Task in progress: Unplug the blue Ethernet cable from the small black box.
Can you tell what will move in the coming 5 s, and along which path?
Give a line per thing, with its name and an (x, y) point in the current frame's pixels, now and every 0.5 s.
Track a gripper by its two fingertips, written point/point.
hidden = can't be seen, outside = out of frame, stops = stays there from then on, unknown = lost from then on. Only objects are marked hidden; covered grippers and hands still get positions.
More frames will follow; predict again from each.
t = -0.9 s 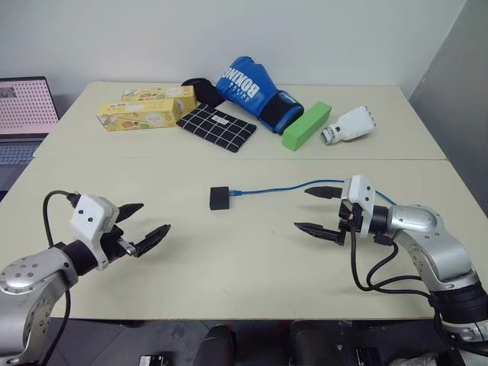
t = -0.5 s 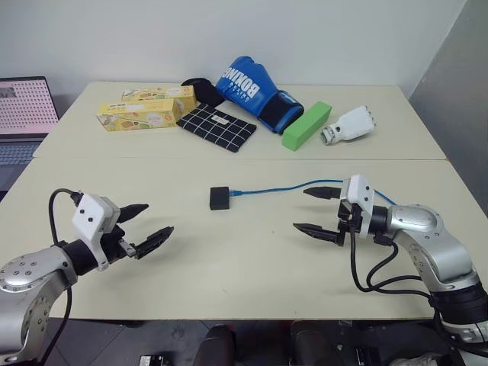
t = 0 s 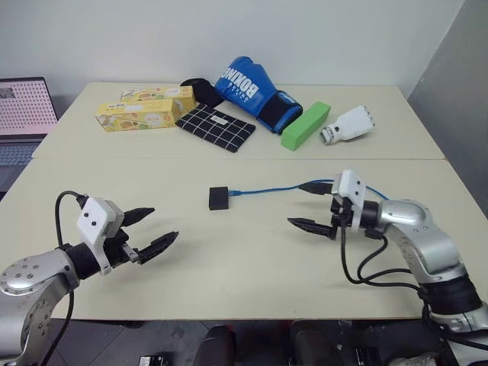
small black box: (219, 198) (219, 198) (215, 199) (212, 200) (210, 203) (207, 206) (210, 207) (215, 213) (228, 221) (226, 224) (225, 228)
blue Ethernet cable: (326, 181) (326, 181) (324, 179) (321, 181) (318, 184) (314, 187) (316, 188) (321, 191) (328, 189) (329, 191) (329, 193)
left gripper: (155, 209)/(179, 233) (163, 223)/(180, 252) (154, 221)/(172, 246) (157, 214)/(173, 239) (182, 210)/(193, 227) (207, 205)/(213, 215) (212, 208)/(215, 213) (216, 214)/(218, 218) (230, 223)/(230, 228) (228, 226)/(229, 232) (226, 231)/(227, 236)
right gripper: (297, 187)/(287, 219) (248, 181)/(239, 209) (236, 189)/(230, 208) (232, 193)/(230, 199) (229, 191)/(229, 197) (226, 188)/(229, 196) (229, 190)/(231, 197) (237, 190)/(242, 215) (256, 202)/(252, 230) (246, 205)/(240, 230) (242, 215)/(239, 224)

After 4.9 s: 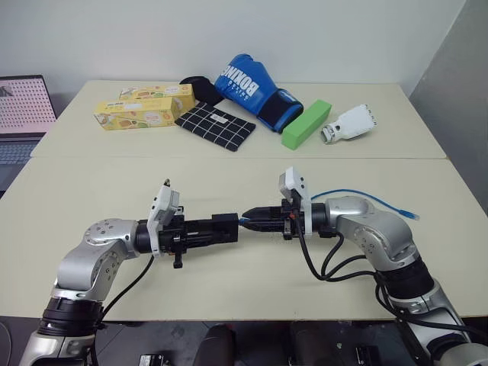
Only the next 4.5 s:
small black box: (225, 228) (224, 229) (224, 230) (225, 230) (225, 230) (215, 231) (206, 222) (189, 197) (169, 186) (161, 188)
blue Ethernet cable: (329, 193) (329, 194) (329, 194) (330, 195) (330, 197) (337, 195) (362, 194) (374, 197) stops
left gripper: (226, 231)/(227, 236) (226, 232)/(226, 236) (226, 233)/(226, 237) (226, 233)/(227, 237) (227, 233)/(228, 237) (218, 233)/(219, 238) (210, 223)/(212, 228) (191, 196)/(195, 201) (166, 183)/(177, 188) (146, 194)/(169, 201)
right gripper: (242, 215)/(239, 223) (242, 216)/(239, 224) (247, 215)/(243, 231) (244, 217)/(241, 228) (242, 219)/(239, 225) (254, 220)/(252, 225) (272, 199)/(269, 204) (276, 185)/(269, 201) (265, 189)/(258, 216) (261, 196)/(255, 225)

